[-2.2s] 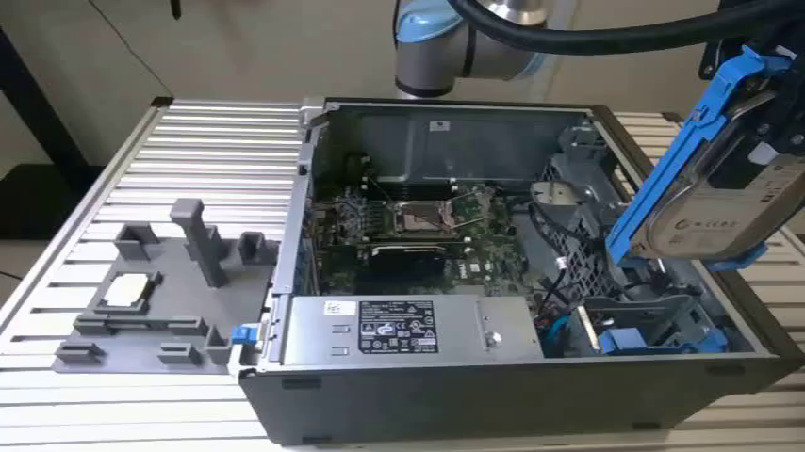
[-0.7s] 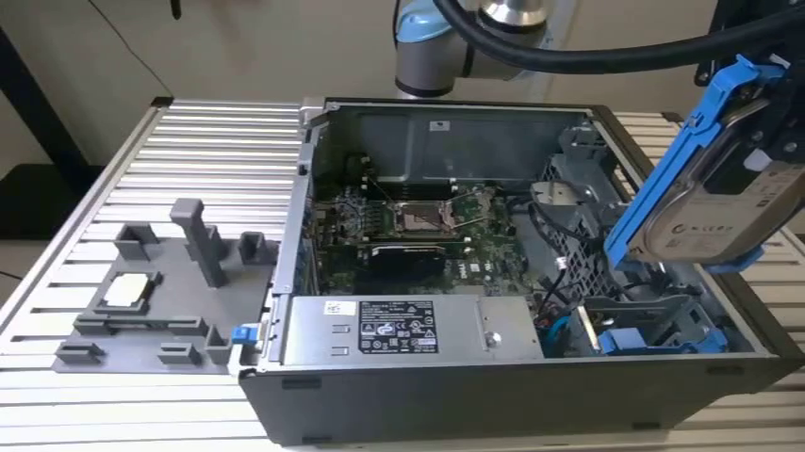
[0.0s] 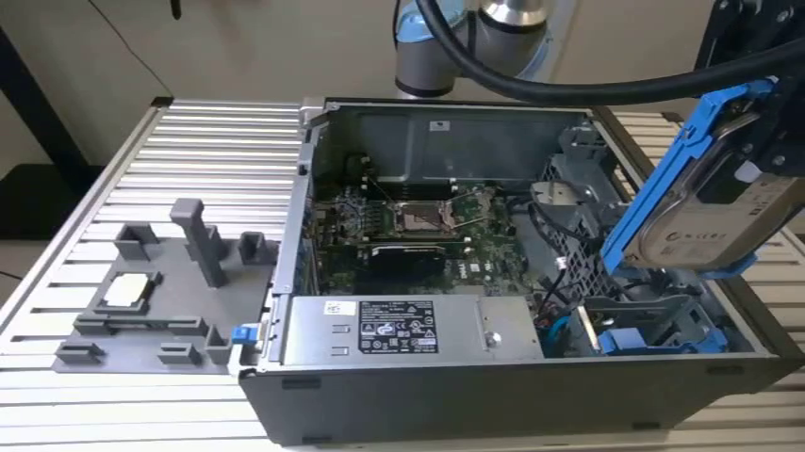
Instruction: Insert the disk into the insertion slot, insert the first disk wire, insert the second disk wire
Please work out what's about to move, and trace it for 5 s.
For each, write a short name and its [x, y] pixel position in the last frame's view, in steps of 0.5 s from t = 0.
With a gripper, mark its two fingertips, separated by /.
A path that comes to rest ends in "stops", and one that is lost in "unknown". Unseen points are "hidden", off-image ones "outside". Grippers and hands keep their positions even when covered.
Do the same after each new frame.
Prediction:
hard disk in blue caddy: [722, 191] [716, 199] [710, 208] [704, 215] [699, 223] [694, 230] [690, 235] [686, 240] [682, 246] [679, 251] [676, 255]
gripper: [692, 177]/[711, 199] [687, 184]/[705, 206] [681, 191]/[699, 214] [676, 199]/[694, 222] [675, 207]/[692, 230] [673, 216]/[690, 239] [671, 224]/[687, 246] [668, 229]/[684, 251] [666, 234]/[682, 256] [664, 238]/[679, 261] [663, 243]/[678, 265]

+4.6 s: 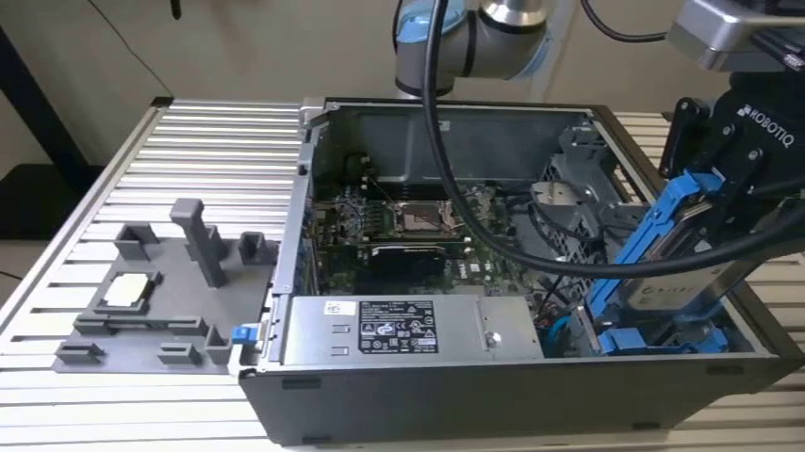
hard disk in blue caddy: [678, 252] [676, 256] [673, 260] [669, 267] [664, 274] [660, 282] [655, 290] [650, 300] [646, 310] [641, 319] [636, 329]
gripper: [664, 239]/[679, 262] [663, 243]/[678, 266] [661, 248]/[676, 270] [656, 255]/[671, 277] [651, 262]/[665, 284] [646, 268]/[659, 290] [641, 274]/[654, 296] [639, 276]/[652, 299] [637, 268]/[658, 303] [646, 256]/[669, 291] [649, 251]/[672, 287]

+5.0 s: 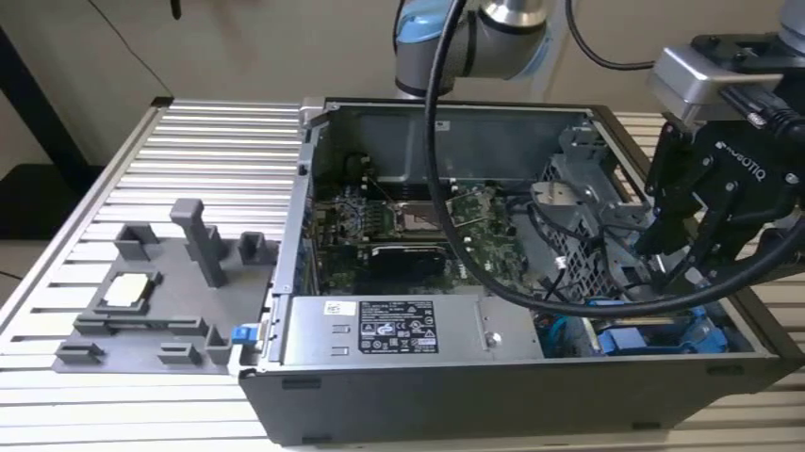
gripper: [649, 251]/[672, 287] [659, 247]/[683, 283] [666, 242]/[690, 277] [665, 236]/[689, 270] [663, 230]/[687, 263] [662, 228]/[687, 260] [663, 228]/[688, 260] [666, 229]/[692, 260] [670, 229]/[697, 260] [665, 227]/[692, 257] [663, 227]/[690, 256]

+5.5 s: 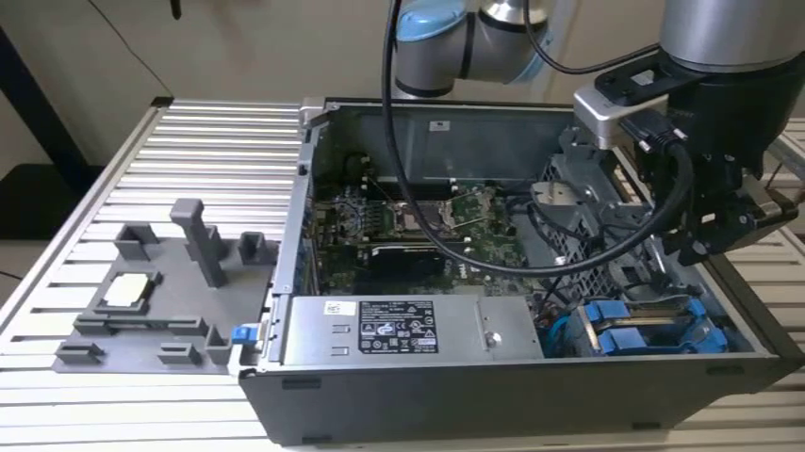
gripper: [664, 228]/[691, 258] [663, 229]/[690, 259] [668, 236]/[685, 254] [673, 243]/[680, 251] [670, 248]/[677, 255] [667, 252]/[674, 259] [670, 255]/[677, 263] [674, 260]/[681, 268] [679, 268]/[687, 276] [679, 274]/[686, 282] [674, 273]/[681, 281]

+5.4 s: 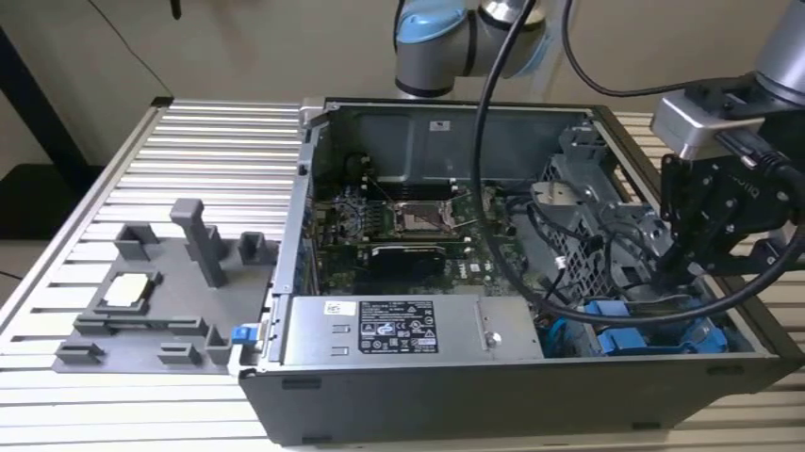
gripper: [670, 270]/[677, 278] [674, 279]/[680, 288] [674, 288]/[681, 296] [672, 286]/[678, 294] [673, 288]/[679, 297] [670, 290]/[676, 298] stops

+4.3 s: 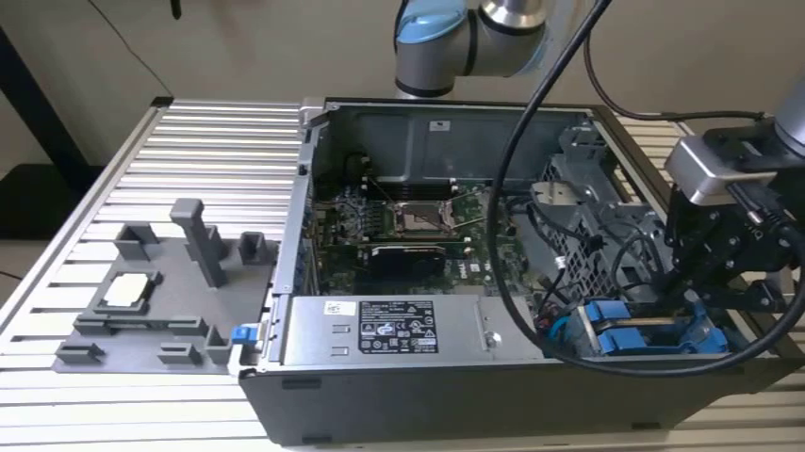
gripper: [668, 292]/[673, 300] [668, 292]/[673, 301] [666, 296]/[671, 305] [663, 292]/[674, 310] [673, 278]/[688, 300] [687, 263]/[702, 285] [691, 258]/[707, 281] [685, 250]/[701, 272] [674, 237]/[689, 257] [664, 227]/[677, 247] [643, 226]/[655, 246]

